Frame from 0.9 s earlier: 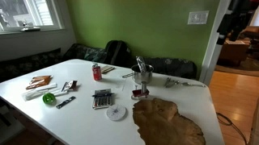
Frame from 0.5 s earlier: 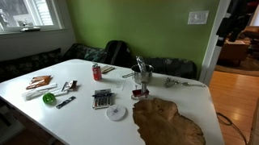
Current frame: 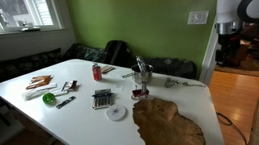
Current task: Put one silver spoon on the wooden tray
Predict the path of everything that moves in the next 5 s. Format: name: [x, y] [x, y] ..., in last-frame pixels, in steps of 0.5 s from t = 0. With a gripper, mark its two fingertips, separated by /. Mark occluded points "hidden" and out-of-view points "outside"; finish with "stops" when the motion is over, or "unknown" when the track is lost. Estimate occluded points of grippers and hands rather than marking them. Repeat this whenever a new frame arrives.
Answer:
gripper: [232, 59]/[222, 67] [235, 66]/[227, 75] [221, 66]/[216, 73] [213, 72]/[210, 78] [209, 70]/[207, 76] [202, 76]/[203, 83] [200, 80]/[201, 86] [196, 76]/[200, 83] [195, 77]/[199, 84] [193, 81]/[194, 85] [190, 82]/[191, 86]

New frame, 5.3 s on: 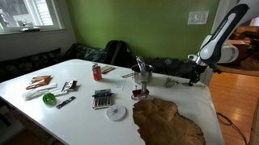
silver spoon: [192, 85] [187, 82] [182, 86] [178, 87] [172, 91] [162, 95] [158, 106] [155, 113] [157, 109] [161, 114] [162, 116]
gripper: [190, 84]/[191, 86] [189, 84]/[189, 85] [180, 84]/[181, 84] [178, 89]/[179, 90] [172, 93]/[174, 94] [164, 94]/[165, 95] [154, 107]/[156, 108] [154, 113]/[156, 114] [155, 109]/[156, 110] [161, 110]/[164, 111] [148, 100]/[160, 106]

